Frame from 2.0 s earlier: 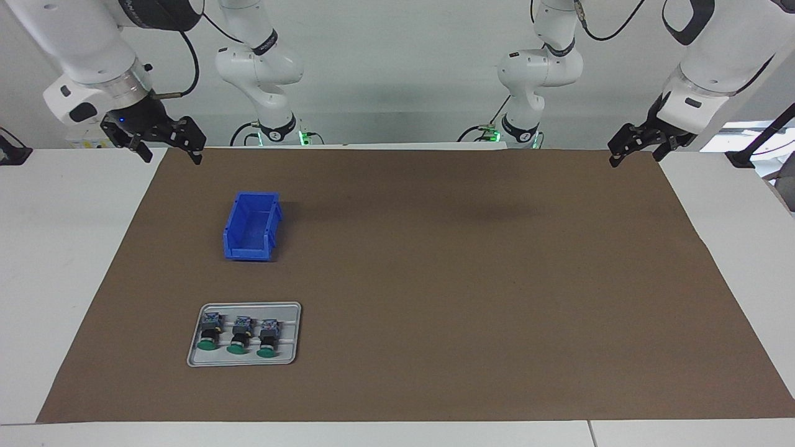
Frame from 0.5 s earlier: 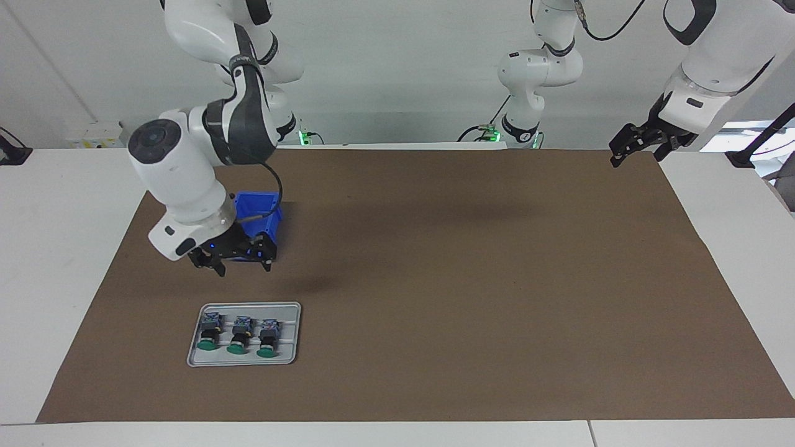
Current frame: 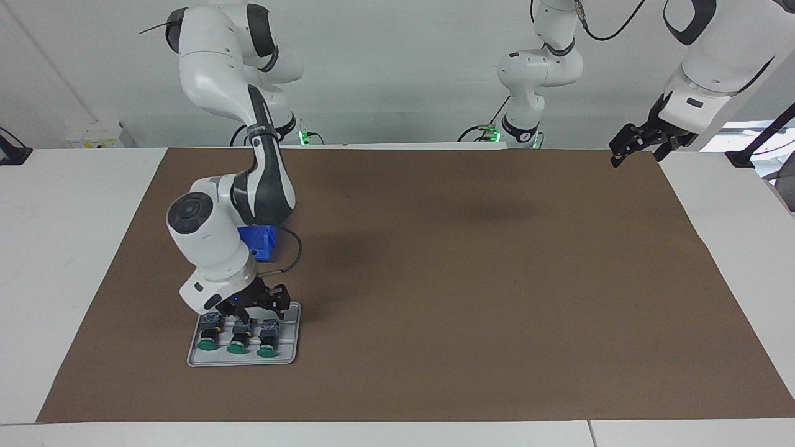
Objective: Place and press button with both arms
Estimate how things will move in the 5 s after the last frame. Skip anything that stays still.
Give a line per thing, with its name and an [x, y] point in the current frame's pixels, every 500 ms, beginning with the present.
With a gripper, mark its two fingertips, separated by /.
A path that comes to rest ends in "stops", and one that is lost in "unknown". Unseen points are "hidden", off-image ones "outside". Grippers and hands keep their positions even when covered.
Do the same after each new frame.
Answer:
green push button: [268, 338] [268, 338] [268, 338] [268, 338] [269, 338] [278, 330] [327, 301] [389, 265] [413, 245] [420, 240] [424, 244]
robot's right gripper: [248, 320]/[280, 316] [257, 332]/[289, 326] [254, 333]/[285, 327] [255, 337]/[287, 330] [259, 335]/[288, 329] [265, 331]/[282, 328] [325, 289]/[342, 288] [392, 255]/[407, 259] [419, 235]/[428, 246] [427, 234]/[430, 247] [430, 241]/[432, 254]

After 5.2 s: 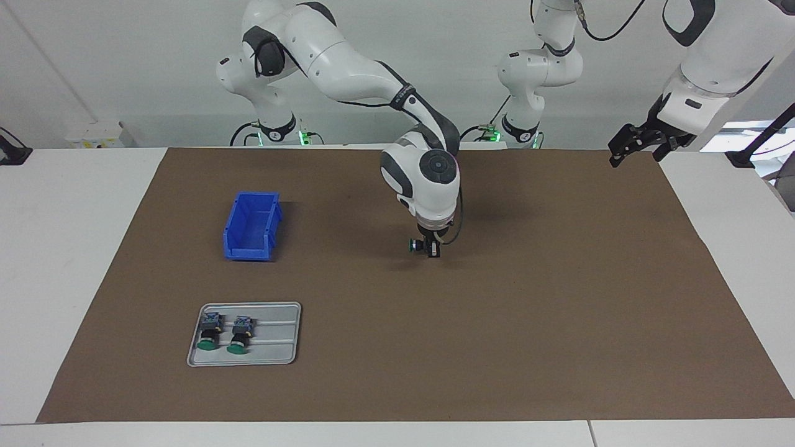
robot's left gripper: [617, 163]/[657, 157] [617, 163]/[657, 157] [617, 163]/[657, 156] [616, 163]/[657, 156] [614, 161]/[654, 155] [612, 161]/[652, 155] [590, 166]/[626, 154] [562, 174]/[593, 157] [505, 196]/[527, 172] [460, 231]/[468, 202] [435, 242]/[438, 213]
robot's right gripper: [430, 243]/[431, 256] [432, 243]/[433, 258] [415, 228]/[424, 259] [321, 211]/[343, 241] [206, 186]/[238, 206] [151, 159]/[194, 168] [156, 155]/[200, 160] [153, 156]/[199, 160] [149, 157]/[194, 160] [142, 157]/[188, 159] [142, 158]/[188, 158]

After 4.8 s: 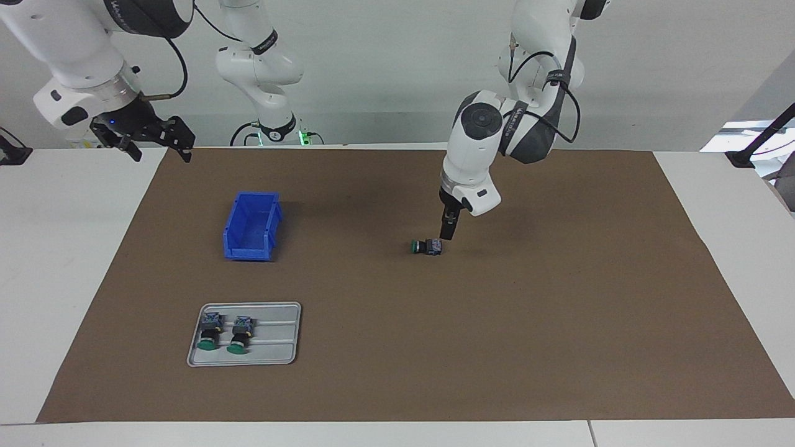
green push button: [426, 247] [426, 247] [426, 247] [426, 247] [426, 247] [427, 248] [434, 249] [457, 248] [476, 253] [473, 249] [471, 248]
robot's left gripper: [446, 238]/[451, 208] [427, 250]/[429, 221] [422, 257]/[423, 228] [419, 259]/[420, 232] [420, 256]/[420, 238] [420, 253]/[420, 243] [427, 258]/[426, 248] [451, 256]/[450, 246] [469, 261]/[468, 250] [470, 255]/[469, 245] [466, 253]/[463, 243]

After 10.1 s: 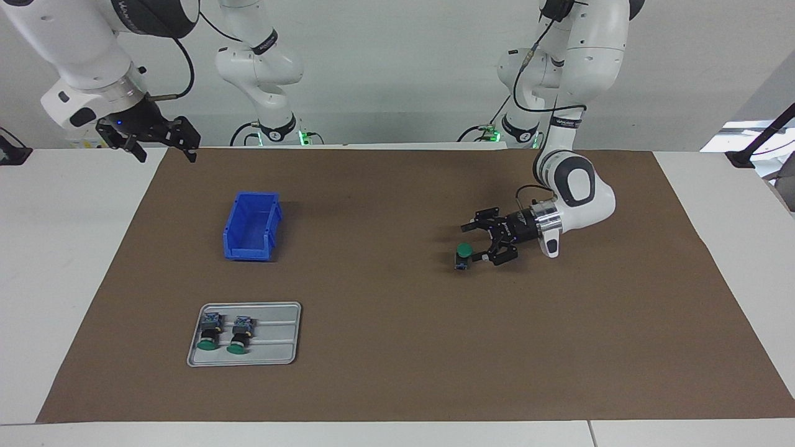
robot's left gripper: [473, 259]/[463, 232] [494, 247]/[488, 221] [497, 242]/[503, 220] [489, 237]/[510, 220] [481, 231]/[499, 226] [470, 241]/[473, 241] [468, 245]/[468, 245] [468, 248]/[468, 248] [467, 251]/[467, 251] [467, 253]/[467, 252] [467, 249]/[474, 248]

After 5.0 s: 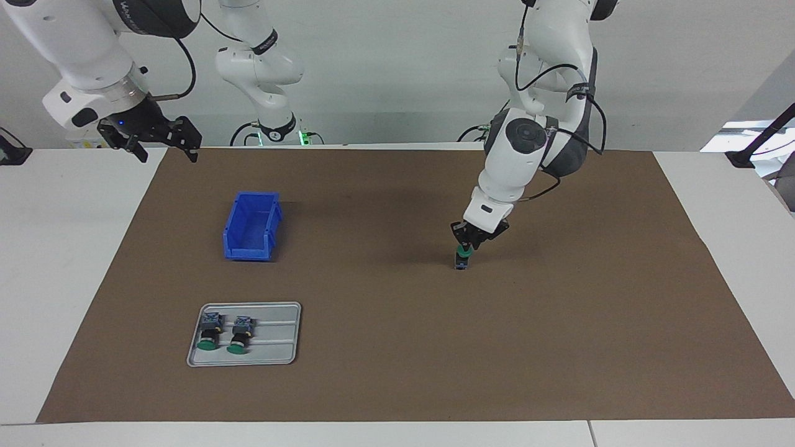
green push button: [463, 257] [463, 257] [463, 257] [463, 257] [463, 257] [463, 257] [463, 257] [463, 257] [445, 261] [383, 248] [309, 229]
robot's left gripper: [467, 249]/[474, 248] [487, 237]/[519, 229] [558, 204]/[592, 195] [588, 171]/[625, 164] [605, 158]/[642, 151] [608, 158]/[645, 150] [610, 152]/[647, 143] [628, 153]/[667, 144] [626, 153]/[665, 145] [625, 154]/[665, 145] [619, 156]/[659, 149]
robot's right gripper: [147, 158]/[193, 159] [147, 158]/[193, 159] [219, 182]/[264, 177] [373, 223]/[414, 223] [436, 251]/[473, 250] [445, 262]/[480, 260] [445, 263]/[477, 262] [452, 259]/[477, 258] [445, 262]/[457, 262] [333, 260]/[347, 258] [248, 229]/[263, 226]

